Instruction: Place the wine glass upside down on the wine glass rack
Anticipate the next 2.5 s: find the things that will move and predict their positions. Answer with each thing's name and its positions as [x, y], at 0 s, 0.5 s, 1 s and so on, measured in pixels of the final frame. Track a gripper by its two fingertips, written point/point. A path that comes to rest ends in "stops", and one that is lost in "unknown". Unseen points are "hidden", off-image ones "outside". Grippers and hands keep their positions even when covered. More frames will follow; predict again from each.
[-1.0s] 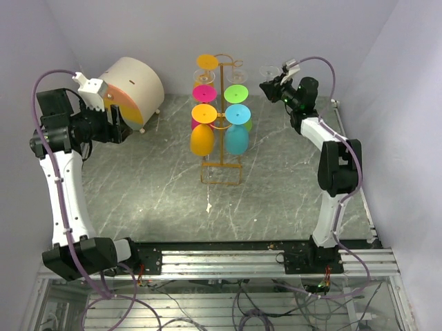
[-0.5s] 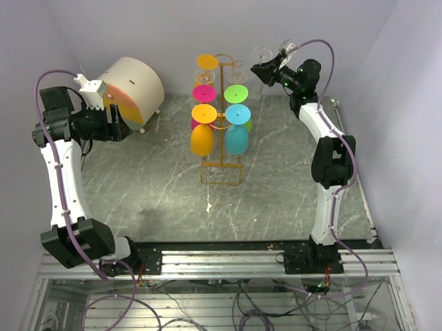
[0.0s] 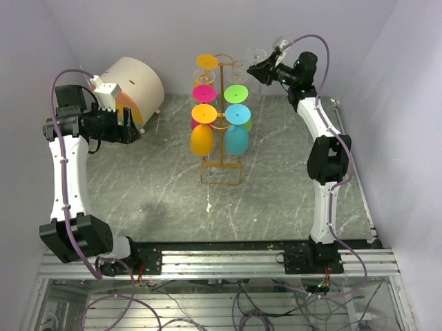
clear wine glass: [254, 77] [245, 79] [238, 80] stops
robot's left gripper: [121, 132]/[141, 136] [122, 133]/[142, 136] [124, 133]/[144, 137] [124, 133]/[144, 137] [122, 137]/[143, 141] [110, 142]/[134, 144]
robot's right gripper: [247, 71]/[248, 69] [238, 74]/[239, 72] [232, 76]/[233, 74] [229, 85]/[235, 75] [240, 87]/[250, 73] [259, 93]/[277, 82]

